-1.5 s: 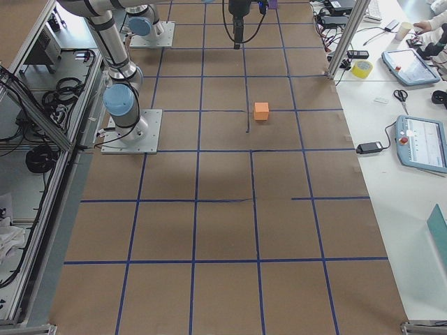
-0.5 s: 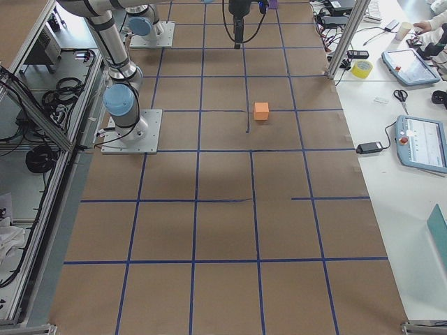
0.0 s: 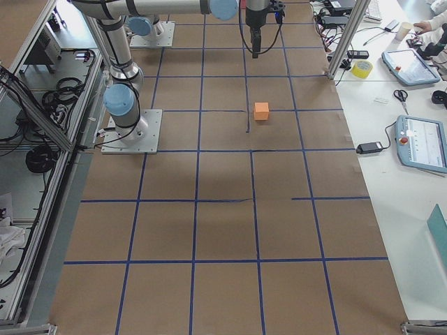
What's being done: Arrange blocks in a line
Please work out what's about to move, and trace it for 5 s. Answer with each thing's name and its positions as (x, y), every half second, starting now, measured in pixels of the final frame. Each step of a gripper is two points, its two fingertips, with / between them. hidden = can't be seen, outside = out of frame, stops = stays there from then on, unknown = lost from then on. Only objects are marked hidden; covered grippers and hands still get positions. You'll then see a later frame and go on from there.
orange block: (261, 111) (261, 111) (261, 111) (261, 111) (261, 111) (262, 107) (263, 96) (261, 80) (257, 66) (254, 65) (252, 66)
robot's right gripper: (253, 43)/(255, 57) (271, 79)/(273, 93) (272, 101)/(273, 114) (266, 99)/(268, 112) (261, 103)/(264, 116) (261, 107)/(262, 116) (263, 97)/(264, 104) (262, 70)/(261, 77) (255, 62)/(253, 68) (253, 62)/(253, 68) (252, 64)/(252, 71)

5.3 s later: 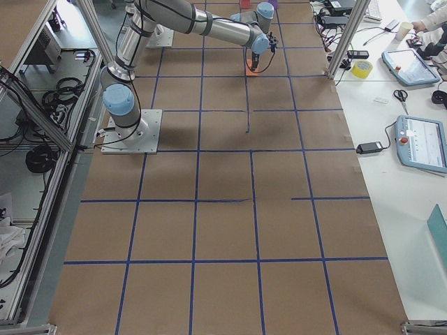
robot's left gripper: outside outside outside outside outside/(247, 2) (250, 21)/(252, 30) (255, 43)/(257, 53) (255, 55)/(256, 66) (253, 61)/(254, 71) (251, 66)/(252, 74) (255, 62)/(256, 68)
robot's right gripper: (252, 64)/(252, 71) (253, 62)/(254, 72) (259, 55)/(260, 66) (257, 53)/(259, 66) (231, 39)/(234, 53) (230, 41)/(233, 54) (231, 41)/(234, 55) (233, 41)/(236, 54) (237, 41)/(239, 55) (240, 41)/(242, 54) (240, 40)/(242, 54)

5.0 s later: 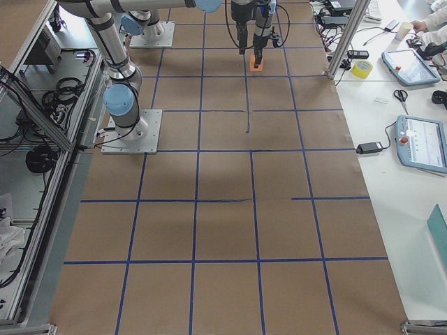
robot's left gripper: (256, 60)/(257, 66) (262, 37)/(264, 42) (264, 18)/(267, 23) (265, 5)/(267, 10) (268, 0)/(268, 5) (263, 0)/(262, 5) outside/(257, 0) outside/(255, 2) (254, 4)/(254, 7) (255, 4)/(255, 8) (257, 1)/(257, 8)

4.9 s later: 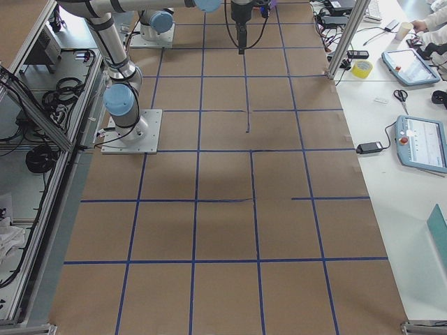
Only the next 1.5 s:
robot's left gripper: (256, 3)/(256, 8) outside/(259, 3) outside outside

